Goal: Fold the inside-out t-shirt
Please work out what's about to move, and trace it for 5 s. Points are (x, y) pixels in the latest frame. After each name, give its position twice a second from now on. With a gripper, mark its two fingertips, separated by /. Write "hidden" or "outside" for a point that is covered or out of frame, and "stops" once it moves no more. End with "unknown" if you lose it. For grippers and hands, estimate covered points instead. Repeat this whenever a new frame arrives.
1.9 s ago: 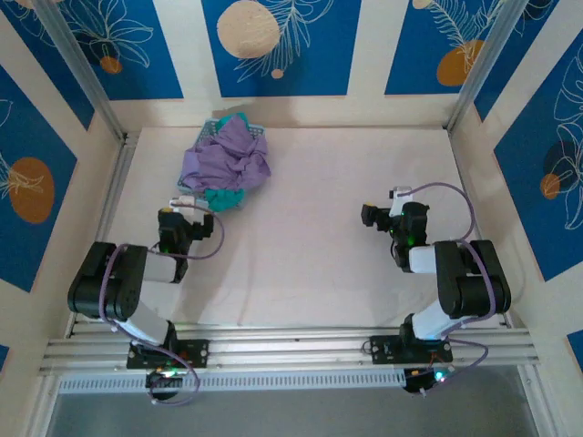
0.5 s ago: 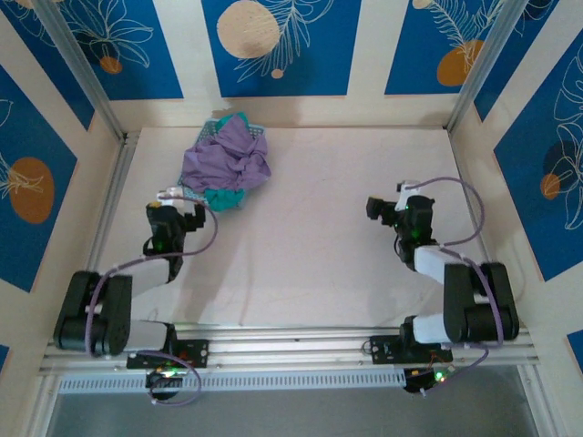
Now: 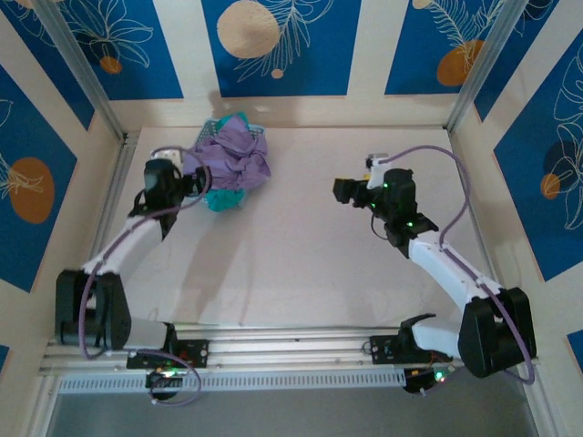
purple t-shirt: (228, 160) (228, 160) (229, 160) (274, 145) (337, 167) (347, 190) (351, 199) stops
light blue plastic basket: (222, 164) (222, 164) (222, 164) (222, 164) (222, 164) (221, 163) (208, 164) (168, 166) (145, 166) stops
teal garment: (225, 164) (225, 164) (225, 164) (225, 164) (225, 164) (224, 163) (211, 162) (170, 162) (147, 163) stops
robot's left gripper: (171, 174)/(203, 170) (195, 160)/(214, 158) (208, 132)/(208, 132) (227, 27)/(227, 27) (314, 117)/(326, 121) (248, 159)/(271, 168) (242, 169)/(248, 171) (188, 173)/(190, 173) (171, 167)/(179, 169) (194, 152)/(215, 153) (287, 210)/(300, 211)
robot's right gripper: (340, 179)/(366, 177) (331, 191)/(356, 188) (334, 196)/(360, 192) (340, 191)/(367, 188) (386, 186)/(417, 190) (364, 197)/(393, 198) (357, 198)/(386, 198) (351, 199)/(379, 199) (342, 201)/(369, 201) (363, 205)/(385, 213) (358, 207)/(378, 215)

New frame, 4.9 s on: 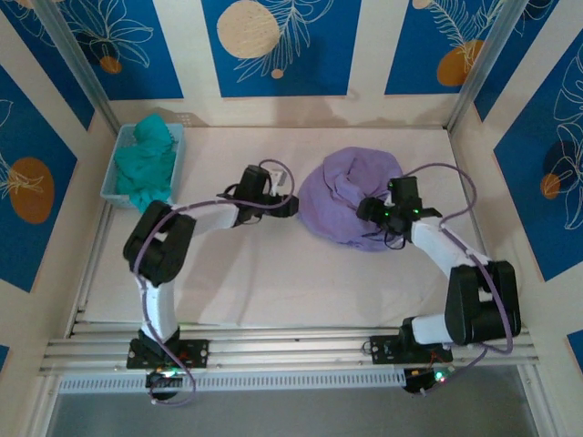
purple t-shirt: (351, 199) (351, 199) (332, 185) (299, 187) (292, 208) (291, 212) (291, 212) (291, 212) (291, 212) (291, 200) (281, 188)
robot's left gripper: (281, 202)/(296, 204) (308, 204)/(311, 205) (273, 157)/(273, 157) (214, 129)/(214, 129) (244, 139)/(259, 139) (238, 231)/(256, 231) (250, 252)/(262, 252) (242, 258)/(256, 259) (249, 262)/(253, 263) (239, 222)/(239, 222) (194, 136)/(194, 136)
robot's right gripper: (364, 210)/(385, 219) (359, 195)/(365, 197) (381, 146)/(381, 146) (382, 113)/(382, 113) (320, 123)/(330, 125) (335, 223)/(349, 225) (329, 246)/(339, 247) (330, 246)/(337, 247) (332, 248)/(337, 248) (338, 206)/(339, 206) (362, 133)/(362, 133)

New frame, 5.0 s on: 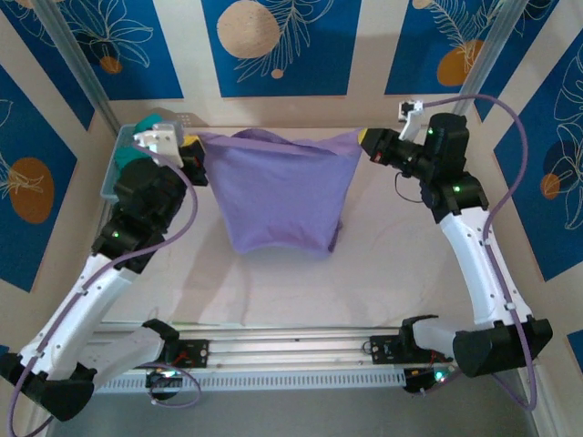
purple t-shirt: (281, 188) (285, 157) (286, 158) (287, 159) (288, 165) (291, 180) (293, 194) stops
robot's left gripper: (195, 137)/(195, 137) (167, 81)/(167, 81) (113, 79)/(113, 79) (168, 78)/(168, 78) (143, 15)/(143, 15) (215, 191)/(215, 191) (244, 260)/(257, 268) (272, 213)/(288, 229) (287, 205)/(295, 216) (294, 211)/(294, 211) (287, 209)/(294, 218)
robot's right gripper: (361, 134)/(362, 134) (375, 86)/(376, 86) (402, 75)/(403, 75) (383, 88)/(384, 88) (397, 14)/(398, 15) (364, 151)/(364, 151) (361, 222)/(362, 222) (370, 223)/(370, 224) (375, 226)/(376, 227) stops

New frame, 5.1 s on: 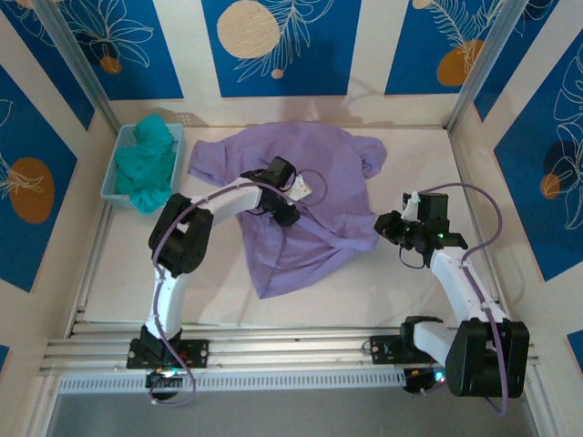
purple t-shirt: (295, 197) (297, 199) (298, 199) (297, 203) (297, 206) (296, 209) (295, 207) (292, 196) (289, 197) (275, 216) (287, 217)
robot's left gripper: (287, 211)/(293, 218) (295, 212)/(295, 212) (299, 195)/(299, 195) (293, 190)/(293, 190) (296, 184)/(296, 184) (292, 155)/(292, 155) (300, 161)/(300, 161) (294, 154)/(294, 154) (259, 126)/(259, 126) (216, 144)/(216, 144) (198, 185)/(203, 184)
robot's right gripper: (376, 223)/(378, 224) (362, 219)/(380, 224) (294, 256)/(306, 245) (297, 225)/(309, 215) (290, 210)/(305, 199) (287, 226)/(304, 211) (286, 219)/(305, 203) (292, 209)/(314, 194) (301, 211)/(301, 211) (291, 204)/(291, 204) (313, 182)/(313, 182)

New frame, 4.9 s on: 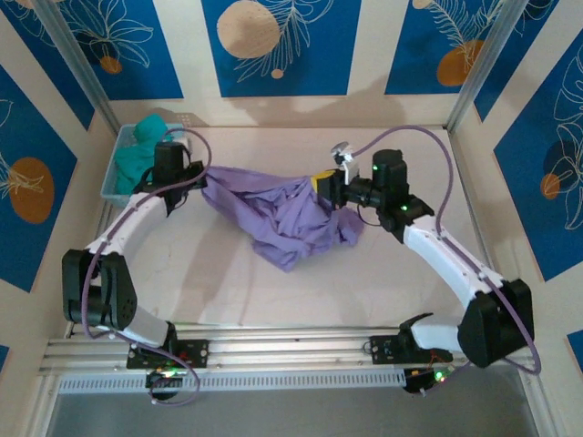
purple t-shirt: (286, 213) (293, 233) (292, 221) (291, 198) (292, 207) (293, 219) (293, 219) (292, 208) (303, 216) (314, 224) (320, 228)
robot's left gripper: (199, 171)/(199, 171) (245, 197)/(262, 203) (297, 200)/(298, 200) (238, 154)/(238, 154) (221, 196)/(234, 194) (270, 200)/(282, 209) (290, 202)/(290, 203) (275, 140)/(275, 140) (288, 142)/(288, 142) (304, 148)/(304, 148) (322, 177)/(326, 183)
robot's right gripper: (311, 180)/(311, 180) (315, 196)/(315, 196) (317, 197)/(317, 197) (350, 158)/(350, 158) (340, 192)/(340, 192) (340, 194)/(340, 194) (341, 194)/(341, 194) (345, 163)/(345, 163) (355, 125)/(355, 125) (330, 194)/(349, 188) (334, 196)/(334, 196)

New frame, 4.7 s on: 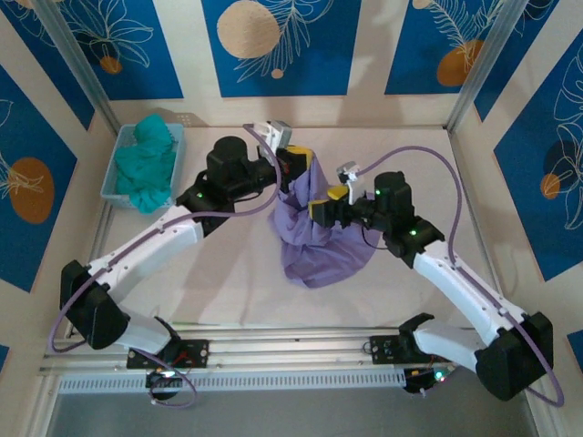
purple t-shirt: (319, 228) (321, 229) (324, 230) (326, 231) (327, 231) (328, 210) (329, 184) (328, 194) (326, 214) (322, 220) (318, 222)
robot's left gripper: (311, 154)/(311, 154) (306, 204)/(314, 216) (292, 215)/(307, 222) (305, 210)/(317, 215) (311, 216)/(317, 218) (298, 190)/(298, 190) (256, 125)/(256, 125) (230, 201)/(236, 202) (263, 213)/(281, 225) (287, 208)/(287, 208) (287, 213)/(287, 213)
robot's right gripper: (311, 203)/(329, 191) (348, 223)/(348, 223) (354, 233)/(354, 233) (354, 230)/(354, 230) (358, 227)/(358, 227) (368, 204)/(368, 204) (379, 113)/(379, 113) (303, 173)/(303, 173) (288, 188)/(288, 188) (301, 195)/(305, 194) (323, 210)/(338, 202)

